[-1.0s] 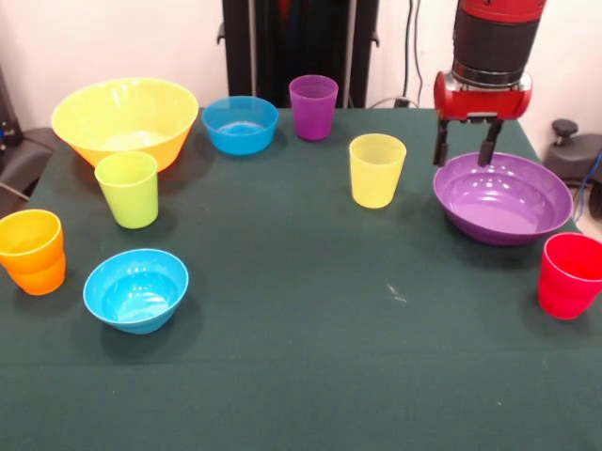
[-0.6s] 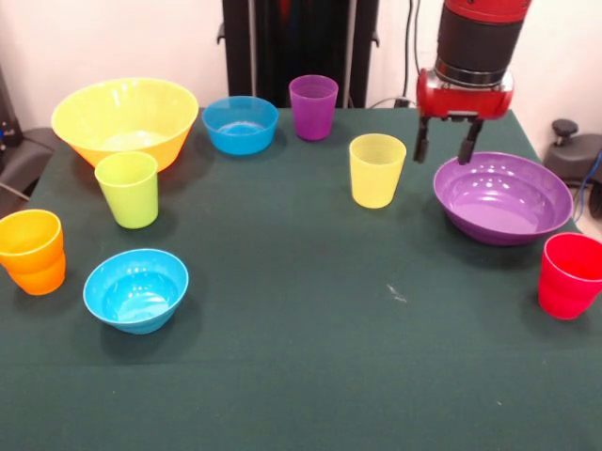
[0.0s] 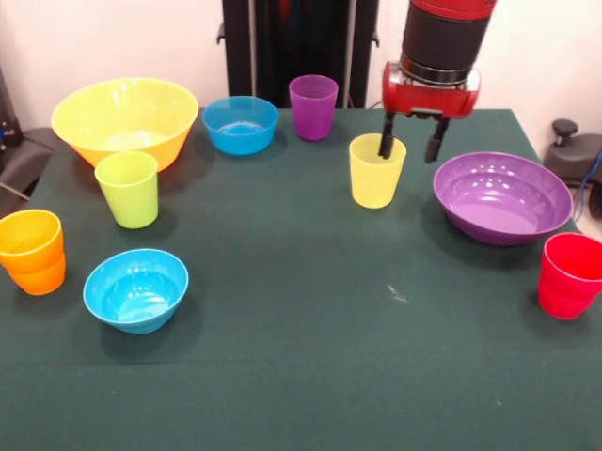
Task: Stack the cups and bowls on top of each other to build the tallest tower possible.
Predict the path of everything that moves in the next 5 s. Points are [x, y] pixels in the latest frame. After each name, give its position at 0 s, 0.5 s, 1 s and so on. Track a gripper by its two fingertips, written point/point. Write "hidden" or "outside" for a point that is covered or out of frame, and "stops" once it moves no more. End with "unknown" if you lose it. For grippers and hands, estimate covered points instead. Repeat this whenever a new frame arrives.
gripper: [427, 162]/[394, 159] [405, 164]/[372, 159] [394, 158]/[362, 154] [409, 154]/[377, 151] [415, 145]/[383, 142] [418, 143]/[387, 141] [422, 153]/[390, 150] [421, 161]/[389, 157] [418, 168]/[387, 164] [407, 168]/[377, 163] [404, 170]/[375, 165]

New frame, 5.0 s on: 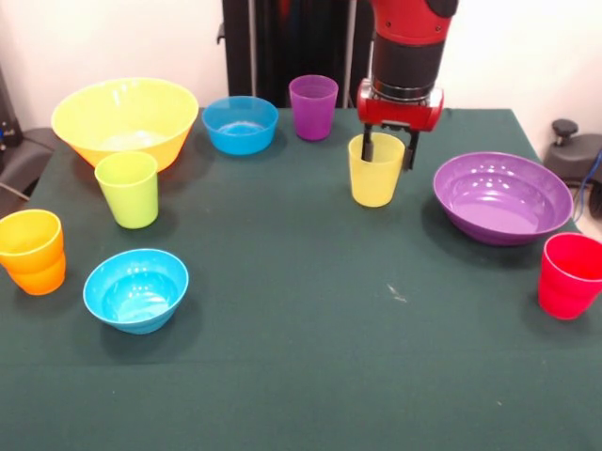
yellow plastic cup: [375, 168] [376, 169] [376, 169] [378, 169] [380, 168] [382, 168] [382, 168] [372, 166] [366, 166] [364, 173] [363, 179]
gripper: [404, 170]/[375, 165] [405, 178]/[375, 173] [403, 183]/[375, 179] [406, 185]/[378, 182] [407, 186]/[378, 182] [411, 185]/[382, 181] [410, 186]/[382, 182] [395, 187]/[393, 187] [390, 187]/[390, 187] [387, 197]/[387, 197] [385, 204]/[385, 204]

